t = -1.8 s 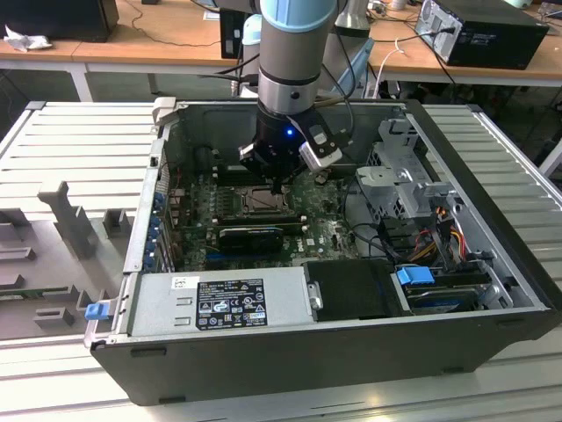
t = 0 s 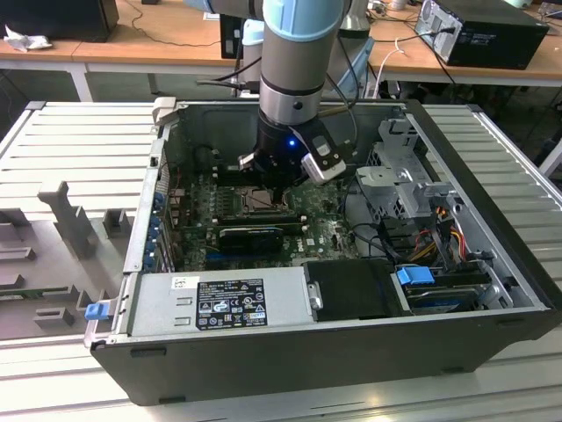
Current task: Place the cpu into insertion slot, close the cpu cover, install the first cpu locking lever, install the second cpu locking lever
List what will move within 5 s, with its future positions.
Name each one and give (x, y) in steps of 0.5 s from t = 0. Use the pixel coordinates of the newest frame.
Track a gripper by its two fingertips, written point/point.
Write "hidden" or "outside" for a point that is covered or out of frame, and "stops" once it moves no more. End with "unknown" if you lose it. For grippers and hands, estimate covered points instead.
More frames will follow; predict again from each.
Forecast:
gripper: (276, 201)/(275, 201) (275, 204)/(274, 204) (274, 199)/(274, 199) (274, 201)/(273, 201) (265, 204)/(264, 204) (257, 209)/(257, 209) (251, 209)/(251, 210) (247, 211)/(247, 211) (247, 215)/(246, 215) (240, 216)/(240, 216) (239, 217)/(239, 217)

